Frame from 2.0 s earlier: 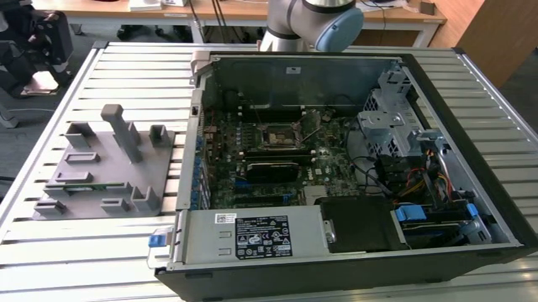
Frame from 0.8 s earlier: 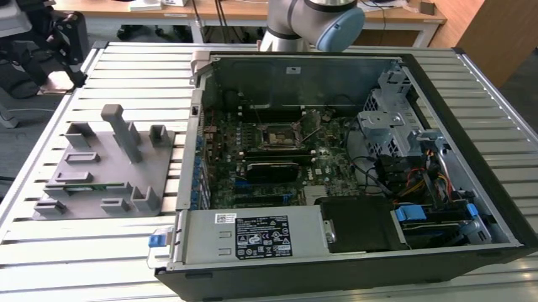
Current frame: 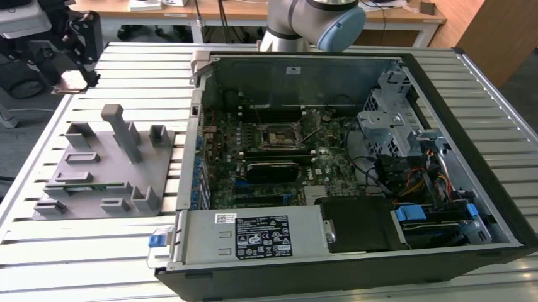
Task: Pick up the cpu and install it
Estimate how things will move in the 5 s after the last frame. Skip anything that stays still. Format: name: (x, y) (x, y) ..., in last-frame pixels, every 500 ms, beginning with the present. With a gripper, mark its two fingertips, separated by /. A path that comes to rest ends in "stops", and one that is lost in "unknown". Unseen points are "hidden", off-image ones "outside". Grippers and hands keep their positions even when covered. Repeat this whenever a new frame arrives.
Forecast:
square silver CPU: (71, 82) (77, 82) (84, 82) (92, 82) (101, 82) (109, 82) (118, 82) (127, 82) (137, 82) (147, 82) (156, 82)
gripper: (98, 101)/(67, 101) (102, 101)/(72, 101) (109, 100)/(79, 101) (116, 100)/(86, 101) (126, 100)/(96, 100) (133, 100)/(103, 100) (140, 99)/(110, 100) (150, 99)/(120, 100) (159, 99)/(129, 99) (168, 99)/(138, 99) (177, 98)/(148, 99)

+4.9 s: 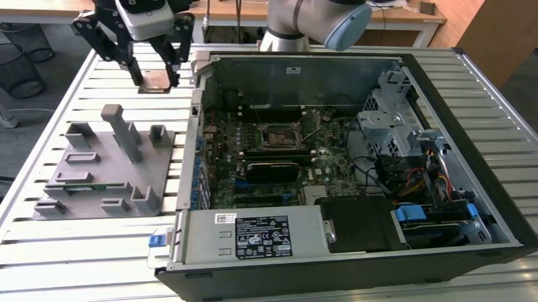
square silver CPU: (155, 82) (164, 82) (172, 81) (180, 81) (188, 81) (195, 81) (203, 81) (209, 81) (217, 81) (225, 81) (232, 81)
gripper: (175, 98)/(146, 99) (184, 98)/(154, 98) (192, 98)/(163, 98) (199, 97)/(170, 98) (206, 97)/(177, 98) (213, 97)/(184, 97) (220, 97)/(191, 97) (226, 97)/(198, 97) (233, 96)/(205, 97) (240, 96)/(212, 97) (248, 96)/(220, 96)

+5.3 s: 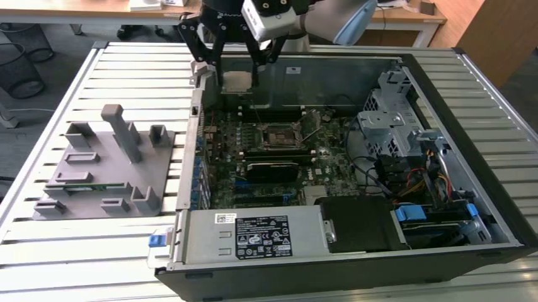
square silver CPU: (237, 81) (243, 81) (248, 81) (252, 81) (256, 81) (258, 81) (261, 81) (264, 81) stops
gripper: (252, 96)/(224, 96) (258, 95)/(230, 96) (263, 95)/(235, 95) (267, 94)/(239, 95) (270, 94)/(242, 95) (272, 94)/(245, 94) (275, 94)/(247, 94) (277, 94)/(250, 94) (279, 95)/(251, 95) stops

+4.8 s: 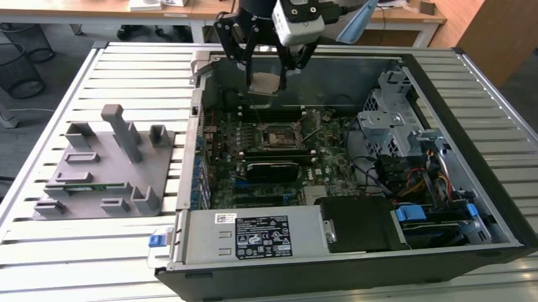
gripper: (279, 98)/(252, 95) (279, 100)/(252, 95) (279, 102)/(253, 95) (279, 103)/(254, 95) (279, 105)/(255, 96) (278, 107)/(256, 96) (278, 108)/(257, 96) (277, 110)/(258, 96) stops

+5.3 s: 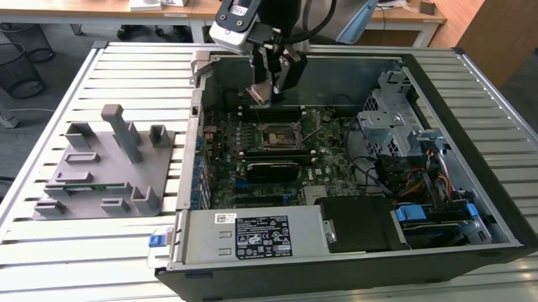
gripper: (275, 113)/(261, 96) (274, 113)/(262, 96) (274, 114)/(263, 96) (273, 114)/(263, 96) (273, 112)/(264, 94) (273, 113)/(264, 96) (271, 116)/(266, 98) (271, 116)/(266, 98) (271, 115)/(267, 97) (272, 115)/(268, 98) (276, 117)/(272, 99)

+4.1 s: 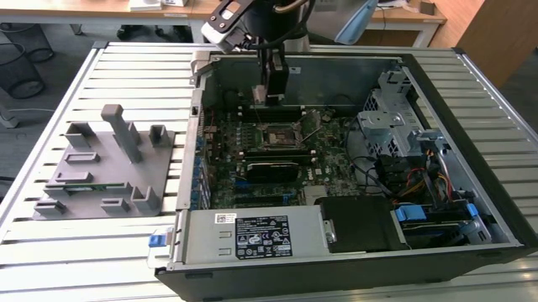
square silver CPU: (267, 94) (270, 96) (273, 97) (276, 99) (278, 102) (279, 105) (280, 107) (281, 109) (282, 110) stops
gripper: (271, 115)/(267, 98) (272, 116)/(269, 98) (276, 117)/(272, 100) (279, 119)/(275, 102) (281, 122)/(277, 105) (282, 124)/(278, 108) (282, 127)/(278, 110) (282, 127)/(278, 111) (283, 129)/(279, 113) stops

